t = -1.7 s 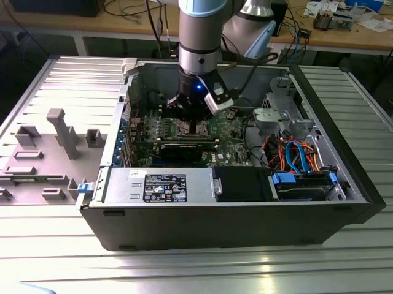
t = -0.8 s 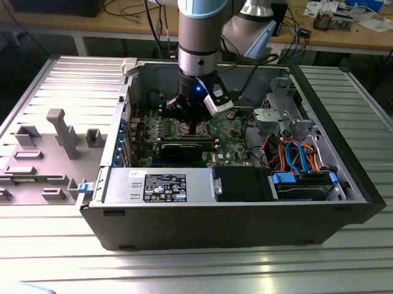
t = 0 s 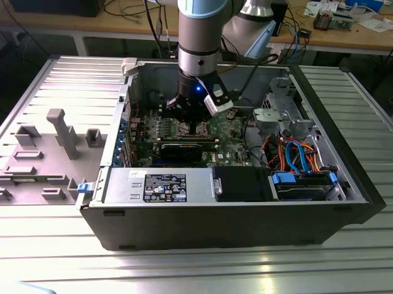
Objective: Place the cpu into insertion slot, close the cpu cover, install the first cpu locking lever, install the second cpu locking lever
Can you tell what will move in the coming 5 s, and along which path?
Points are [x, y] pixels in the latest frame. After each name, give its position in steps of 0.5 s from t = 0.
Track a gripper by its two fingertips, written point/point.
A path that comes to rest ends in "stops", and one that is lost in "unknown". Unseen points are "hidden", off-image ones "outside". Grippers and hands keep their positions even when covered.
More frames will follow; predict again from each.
gripper: [191, 138]/[191, 138] [190, 138]/[189, 138] [187, 139]/[187, 139] [186, 140]/[186, 140] [183, 140]/[183, 140] [181, 141]/[181, 141] [179, 141]/[178, 141] stops

